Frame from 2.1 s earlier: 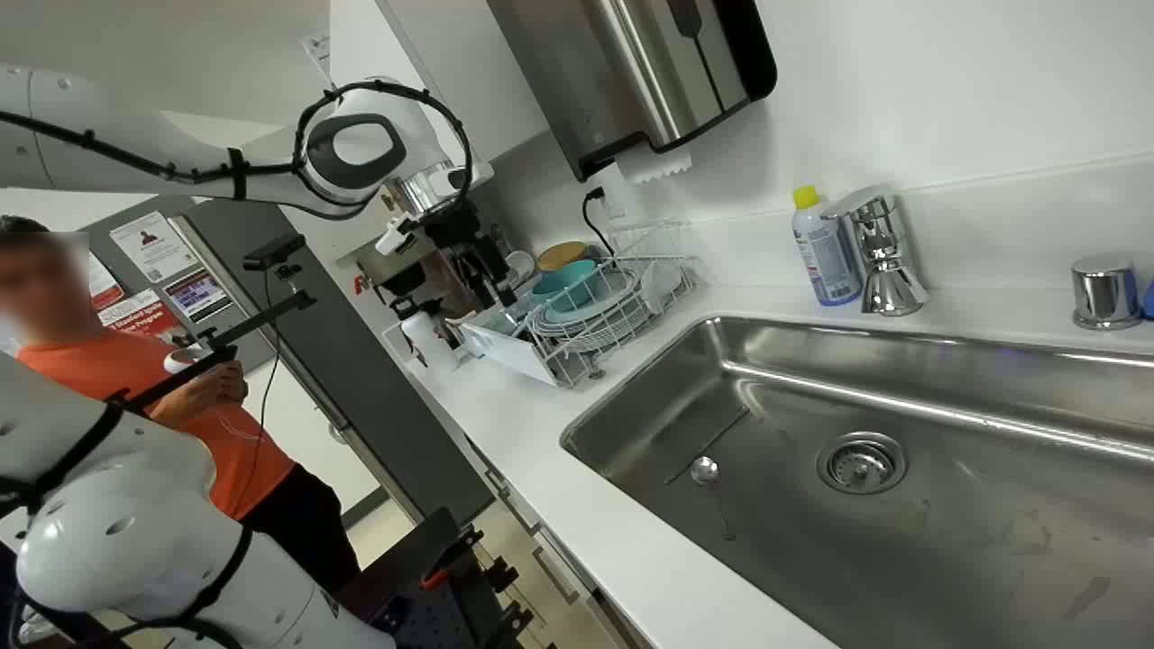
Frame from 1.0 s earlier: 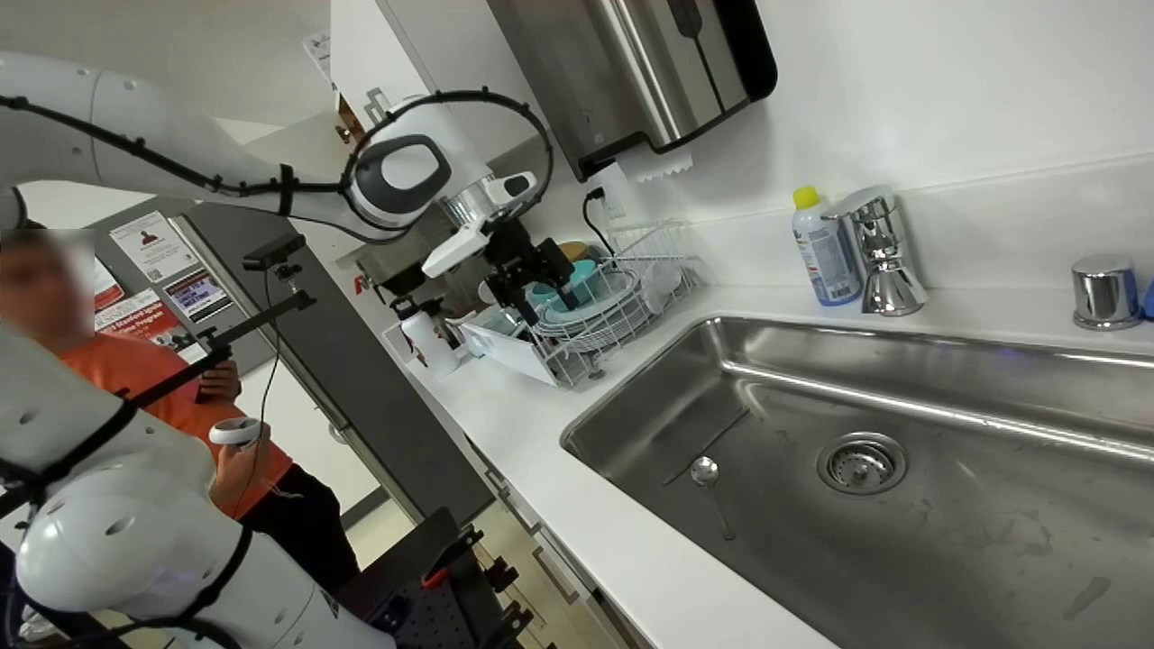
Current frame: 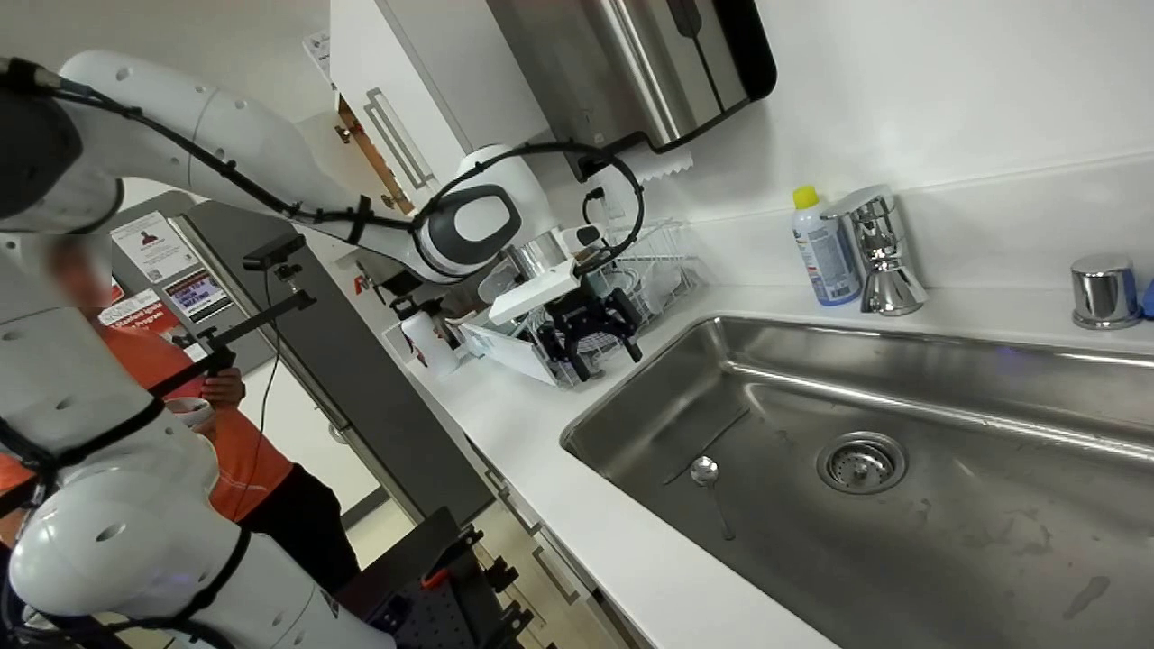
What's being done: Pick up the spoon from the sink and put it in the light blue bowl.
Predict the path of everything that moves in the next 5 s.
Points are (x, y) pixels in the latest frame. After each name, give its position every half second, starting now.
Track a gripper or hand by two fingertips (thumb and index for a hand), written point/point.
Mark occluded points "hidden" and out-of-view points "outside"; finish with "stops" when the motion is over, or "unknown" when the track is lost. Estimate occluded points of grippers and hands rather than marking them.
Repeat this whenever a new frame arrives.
metal spoon: (712, 494) (712, 494) (712, 494) (712, 494) (712, 494) (712, 494) (712, 494) (712, 494) (710, 490) (692, 462) (674, 434)
human hand on the left: (179, 416)/(211, 416) (203, 454)/(236, 452) (209, 476)/(241, 472) (207, 489)/(239, 484) (204, 492)/(235, 489) (201, 494)/(232, 492) (200, 495)/(231, 493) (201, 499)/(231, 497) (201, 498)/(232, 496) (194, 477)/(225, 475) (187, 456)/(219, 454)
human hand on the right: (224, 370)/(204, 380) (226, 368)/(206, 378) (227, 368)/(208, 377) (228, 368)/(210, 379) (230, 368)/(213, 379) (231, 368)/(216, 379) (234, 368)/(220, 379) (237, 370)/(225, 381) (239, 371)/(228, 382) (234, 368)/(219, 379) (229, 366)/(210, 377)
gripper: (637, 358)/(589, 377) (668, 390)/(617, 412) (695, 427)/(644, 450) (723, 457)/(672, 480) (723, 461)/(672, 484) (722, 468)/(671, 490) (723, 470)/(673, 492) (733, 481)/(683, 502) (737, 489)/(707, 501) (727, 492)/(723, 494) (702, 463)/(697, 464)

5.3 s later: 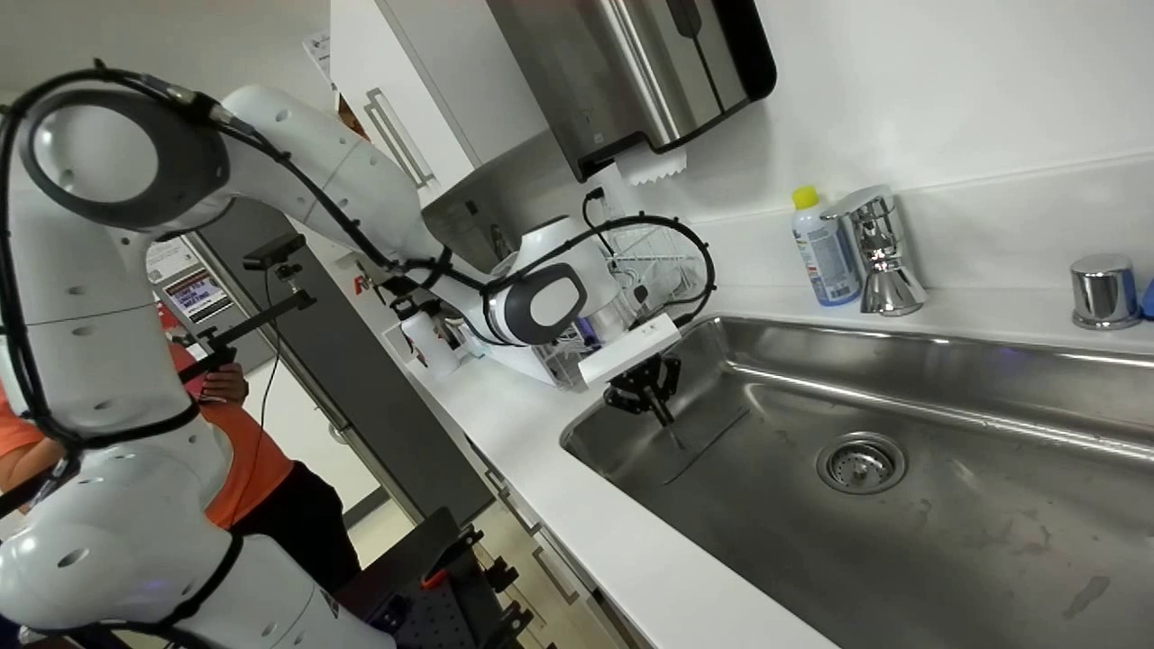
metal spoon: (662, 415) (594, 344) (552, 302) (543, 297) (529, 281) (515, 265) (513, 255) (516, 253) (525, 256) (534, 263) (542, 269)
human hand on the left: (182, 442)/(215, 440) (129, 384)/(166, 380) (97, 350)/(137, 344) outside outside (252, 386)/(283, 377) (230, 418)/(265, 409) (209, 454)/(244, 448) (211, 473)/(244, 466) (228, 482)/(260, 474) (229, 481)/(260, 472)
gripper: (671, 420)/(667, 422) (605, 345)/(601, 348) (564, 315)/(561, 319) (555, 306)/(552, 309) (509, 273)/(507, 276) (515, 266)/(513, 268) (511, 259)/(510, 261) (513, 257)/(512, 260) (521, 256)/(521, 259) (530, 263)/(529, 266) (537, 267)/(537, 270)

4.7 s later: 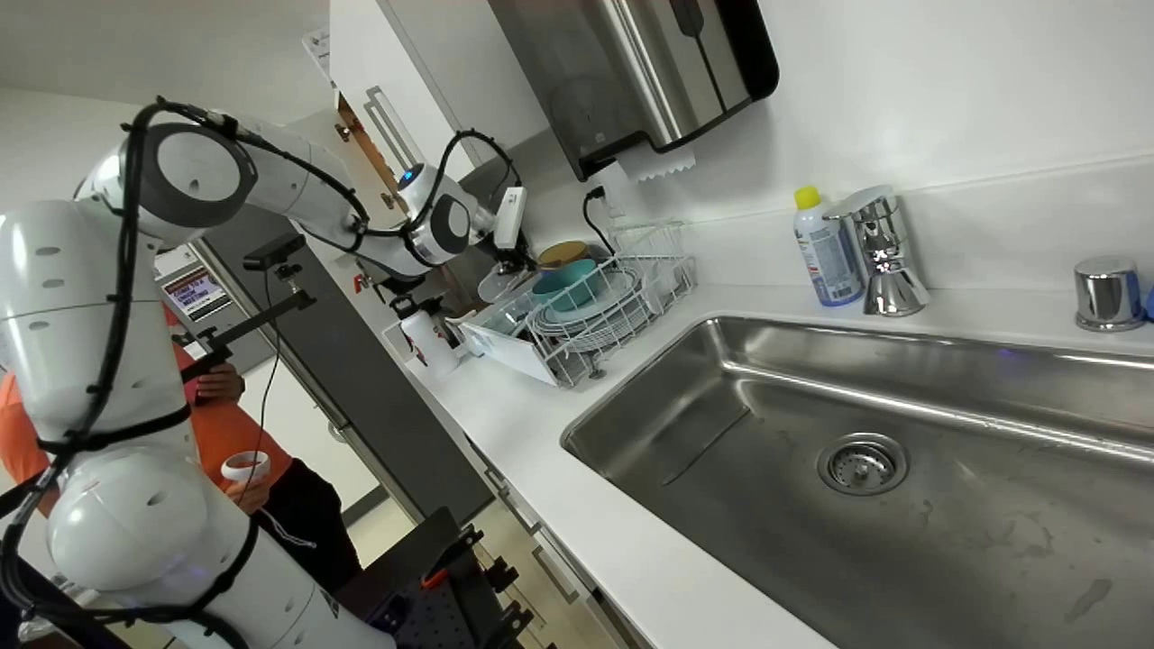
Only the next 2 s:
metal spoon: (537, 267) (546, 272) (557, 287) stops
gripper: (533, 265)/(532, 268) (540, 265)/(539, 273) (538, 242)/(534, 269) (534, 218)/(530, 253) (533, 222)/(525, 259)

